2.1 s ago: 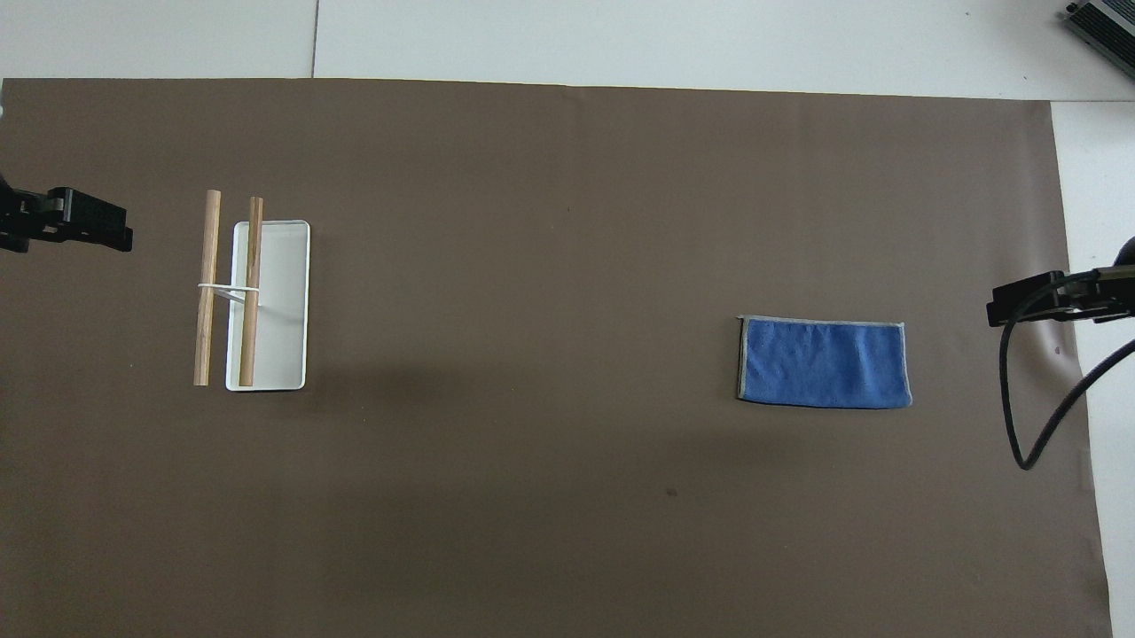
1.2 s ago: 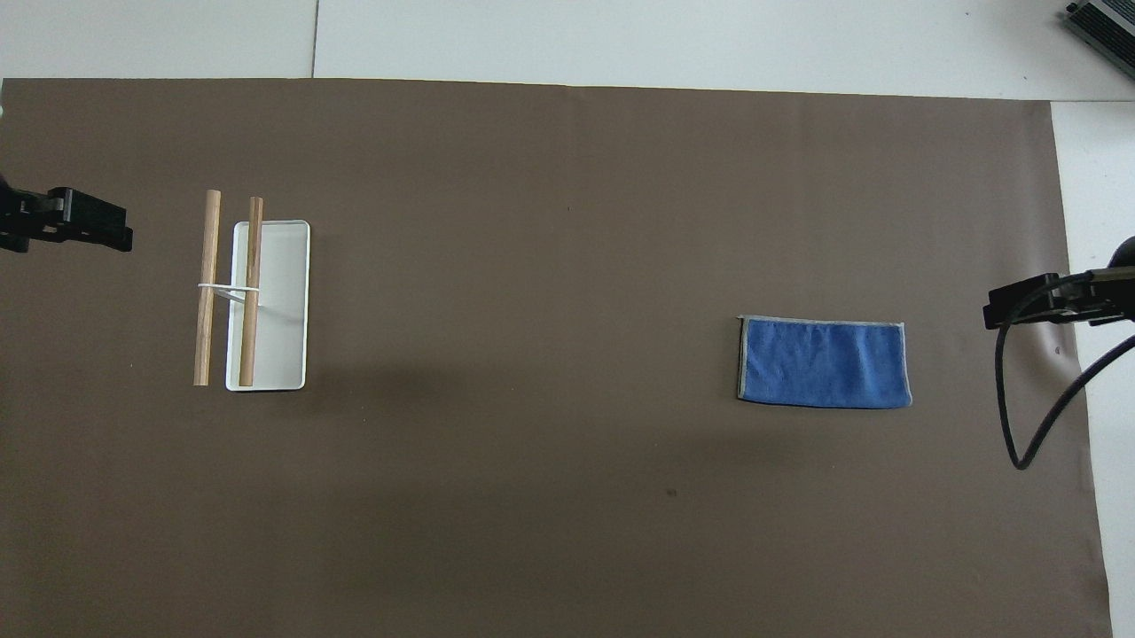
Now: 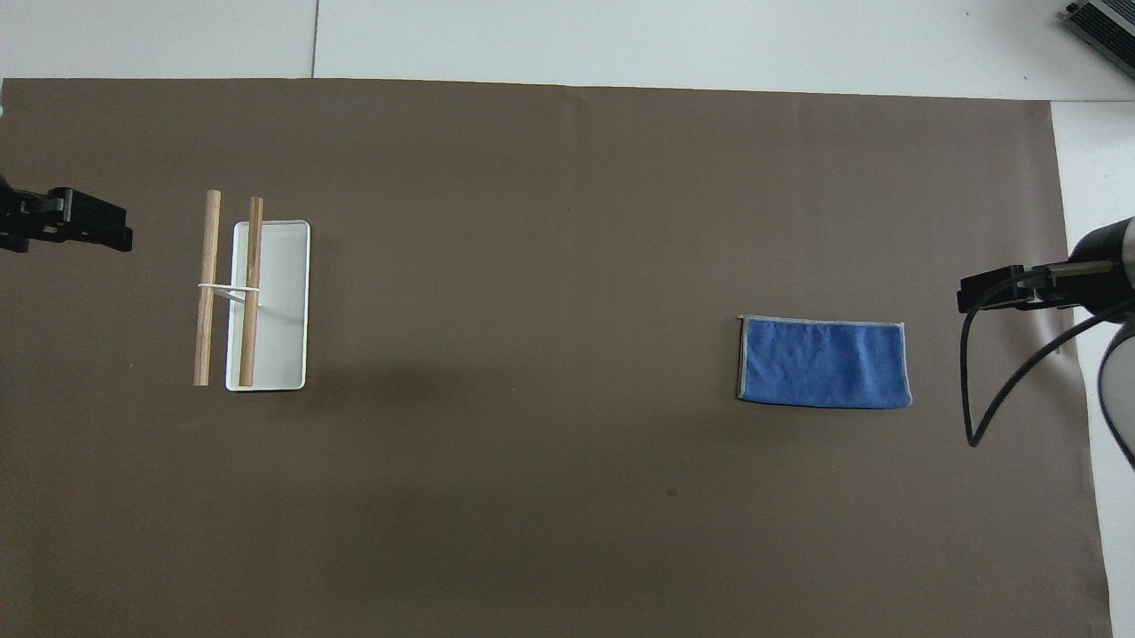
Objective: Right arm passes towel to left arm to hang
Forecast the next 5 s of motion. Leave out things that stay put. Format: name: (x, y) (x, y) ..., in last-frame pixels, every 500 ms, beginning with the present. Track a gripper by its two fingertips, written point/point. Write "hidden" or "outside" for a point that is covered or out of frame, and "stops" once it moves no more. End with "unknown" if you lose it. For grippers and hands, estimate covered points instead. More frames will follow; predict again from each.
blue towel: (825, 362) (825, 362) (825, 362) (825, 362) (825, 361) (823, 354) (812, 332) (797, 295) (739, 263) (667, 237) (558, 226)
robot's left gripper: (121, 239)/(24, 241) (121, 239)/(24, 241) (121, 239)/(24, 241) (121, 239)/(24, 241) (121, 239)/(24, 241) (121, 239)/(24, 241) (121, 239)/(24, 241) (134, 239)/(37, 239) (173, 225)/(83, 246) (248, 167)/(207, 237) (319, 147)/(312, 232)
robot's right gripper: (1061, 297)/(968, 301) (953, 309)/(878, 315) (890, 337)/(826, 340) (880, 344)/(819, 346) (870, 348)/(814, 350) (842, 345)/(831, 345) (842, 315)/(839, 315) (814, 277)/(811, 277) (755, 248)/(753, 246) (688, 209)/(687, 207) (585, 206)/(584, 203)

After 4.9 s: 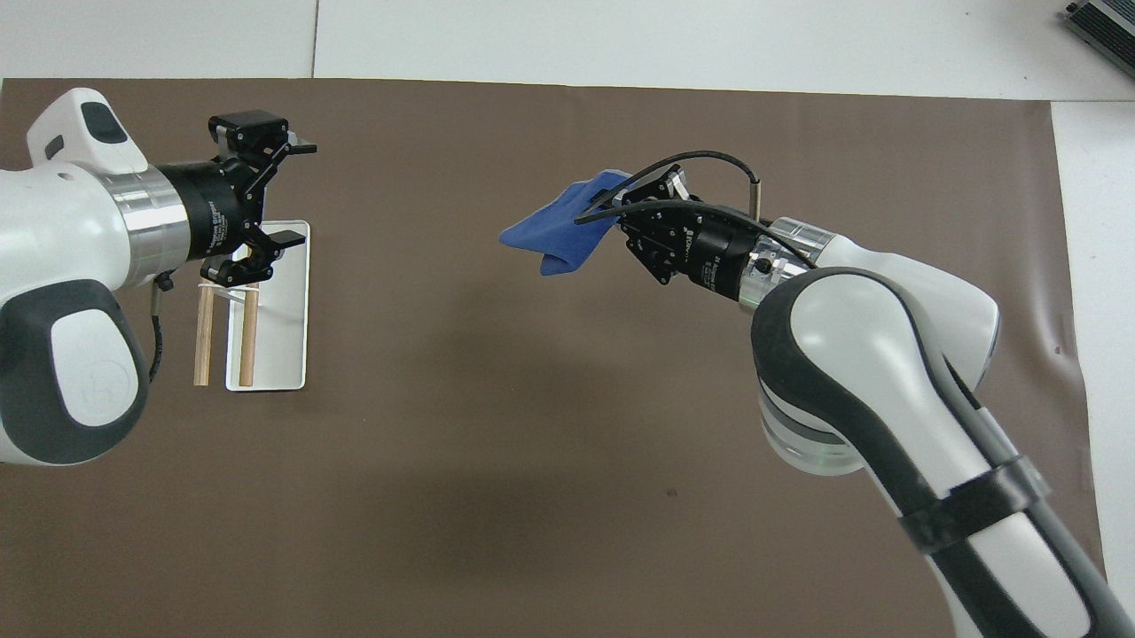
blue towel: (567, 223) (516, 234) (494, 216) (488, 211) (483, 214) (476, 214) (386, 243) (357, 269) (263, 251) (237, 244) (215, 239)
robot's left gripper: (302, 145)/(293, 229) (367, 145)/(370, 232) (422, 183)/(422, 264) (431, 182)/(431, 259) (436, 208)/(436, 228) (423, 205)/(423, 207) (382, 194)/(382, 196) (306, 211)/(306, 213) (198, 201)/(198, 204) (144, 202)/(143, 204) (111, 205)/(111, 207)
robot's right gripper: (598, 201)/(598, 198) (544, 215)/(544, 212) (526, 189)/(527, 186) (524, 186)/(525, 182) (509, 190)/(510, 187) (512, 190)/(513, 186) (567, 213)/(565, 158) (664, 212)/(624, 176) (756, 211)/(696, 209) (833, 213)/(764, 221) (965, 233)/(881, 233)

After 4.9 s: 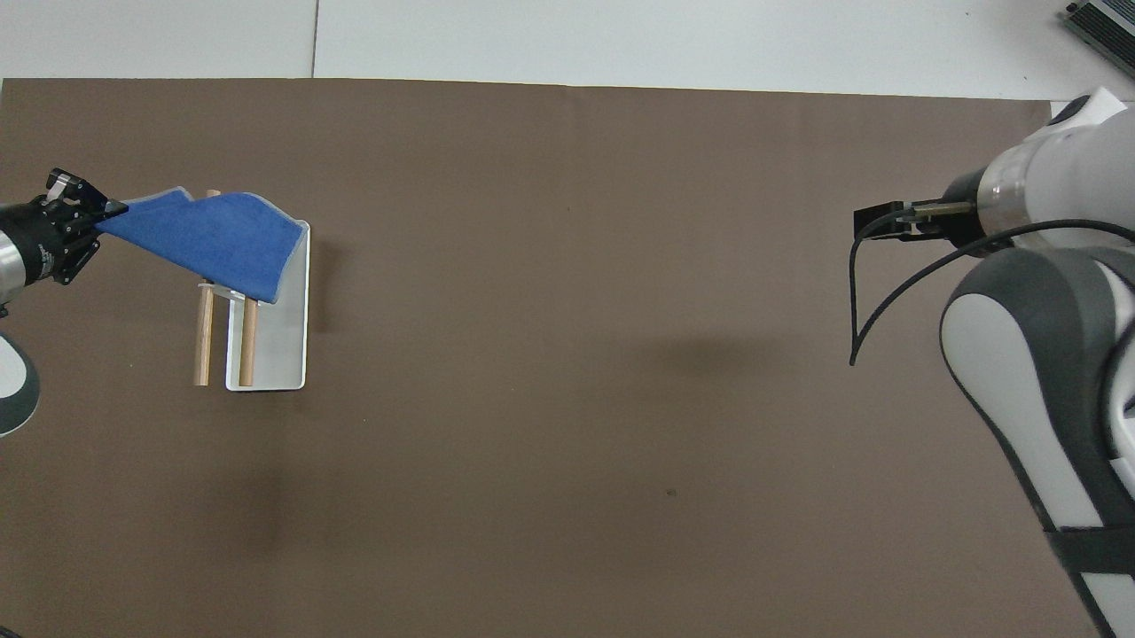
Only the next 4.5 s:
blue towel: (216, 239) (207, 239) (218, 241) (227, 247) (235, 250) stops
robot's left gripper: (116, 205)/(116, 207) (93, 208)/(93, 210) (113, 216)/(113, 218) (142, 264)/(142, 266) (179, 280)/(173, 299) (164, 285)/(142, 332) (105, 280)/(67, 325) (45, 267)/outside (98, 277)/(25, 302) (91, 290)/(14, 297)
robot's right gripper: (938, 227)/(857, 229) (1100, 287)/(1006, 275) (1102, 306)/(1008, 293) (1093, 313)/(1000, 301) (1071, 315)/(975, 309) (1083, 314)/(985, 306) stops

